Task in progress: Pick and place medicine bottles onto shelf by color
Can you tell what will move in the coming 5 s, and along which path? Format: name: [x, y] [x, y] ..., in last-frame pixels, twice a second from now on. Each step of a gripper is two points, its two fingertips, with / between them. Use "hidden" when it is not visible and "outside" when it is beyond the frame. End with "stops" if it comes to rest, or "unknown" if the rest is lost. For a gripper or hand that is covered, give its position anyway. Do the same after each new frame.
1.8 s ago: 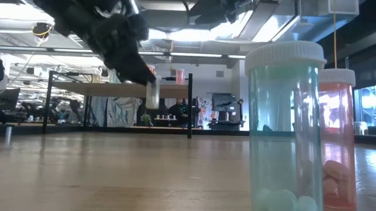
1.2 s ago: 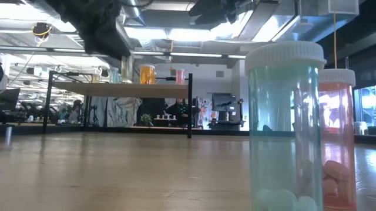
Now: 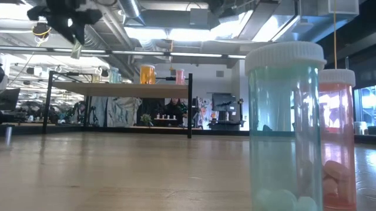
pale yellow pill bottle: [77, 49] [85, 62] [83, 73] [86, 73] [88, 74] [90, 75] stops
robot's left gripper: [80, 41]/[86, 42] [87, 54]/[93, 55] [85, 65]/[92, 65] [87, 65]/[94, 66] [89, 68]/[96, 68] [90, 71]/[96, 72] [90, 73]/[97, 73] [90, 72]/[96, 73] [90, 72]/[98, 73] [89, 70]/[99, 71] [88, 64]/[97, 64]

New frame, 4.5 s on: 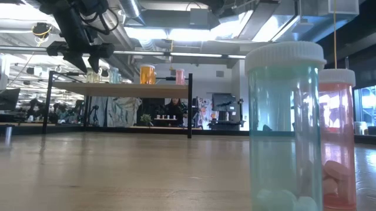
robot's left gripper: [89, 70]/[99, 71] [88, 64]/[97, 64] [90, 50]/[99, 50] [104, 32]/[108, 27] [106, 36]/[107, 29] [137, 48]/[138, 45] [146, 63]/[148, 62] [149, 72]/[152, 72] [148, 74]/[150, 74] [150, 74]/[151, 74] [144, 76]/[146, 78]

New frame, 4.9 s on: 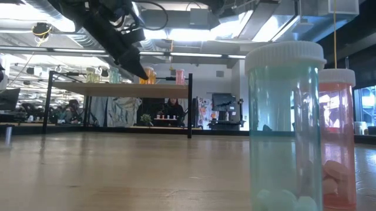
robot's left gripper: [145, 76]/[147, 78] [145, 75]/[148, 76] [144, 67]/[146, 67] [118, 59]/[117, 53] [45, 55]/[39, 39] [31, 56]/[26, 41] [34, 57]/[29, 43] [38, 58]/[33, 44] [41, 59]/[37, 46] [45, 56]/[38, 43] [69, 31]/[52, 16]
robot's right gripper: outside outside outside outside outside outside outside/[258, 12] [335, 21]/[349, 38] [318, 5]/[313, 34] [341, 14]/[299, 50] outside/[287, 46]

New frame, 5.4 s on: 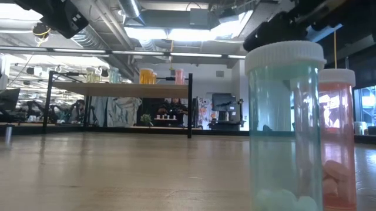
pink pill bottle: [327, 141] [327, 141] [327, 141] [336, 142] [343, 142] [338, 142] [321, 130] [276, 84] [232, 38] [200, 19] [188, 41]
robot's left gripper: [70, 31]/[53, 17] [74, 33]/[59, 20] [75, 34]/[60, 21] [75, 34]/[60, 20] [75, 34]/[60, 20] [75, 34]/[60, 20] [75, 34]/[60, 20] [74, 34]/[60, 21] [87, 33]/[74, 22] [112, 27]/[107, 21] [119, 31]/[117, 27]
robot's right gripper: outside/[299, 84] outside/[289, 115] outside/[274, 108] outside/[303, 108] outside/[301, 105] [373, 81]/[305, 104] [347, 76]/[299, 100] [310, 8]/[281, 43] [235, 4]/[234, 21] [190, 6]/[194, 15] [174, 38]/[180, 44]

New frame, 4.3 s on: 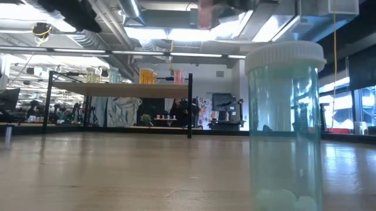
pink pill bottle: [205, 10] [193, 32] [180, 54] [174, 69] [177, 72] stops
robot's left gripper: [100, 30]/[91, 21] [118, 28]/[114, 23] [121, 34]/[119, 29] [121, 36]/[120, 32] stops
robot's right gripper: outside/[204, 7] [180, 27]/[185, 33] [169, 51]/[174, 56] [168, 60]/[174, 65] [172, 64]/[178, 67] [174, 64]/[180, 67] [172, 64]/[178, 67] [171, 68]/[176, 71] [171, 69]/[178, 74] stops

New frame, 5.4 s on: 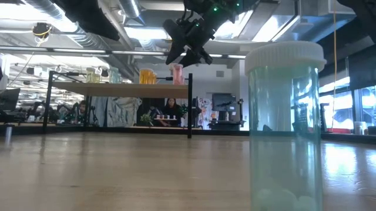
robot's left gripper: [120, 38]/[118, 34] [120, 38]/[118, 34] [117, 36]/[114, 31] [111, 28]/[104, 20] [106, 22]/[98, 14] [103, 19]/[94, 10] [99, 0]/outside outside outside outside outside
robot's right gripper: [167, 64]/[175, 70] [173, 46]/[181, 51] outside outside outside outside/[264, 3] outside/[260, 12] outside outside outside outside

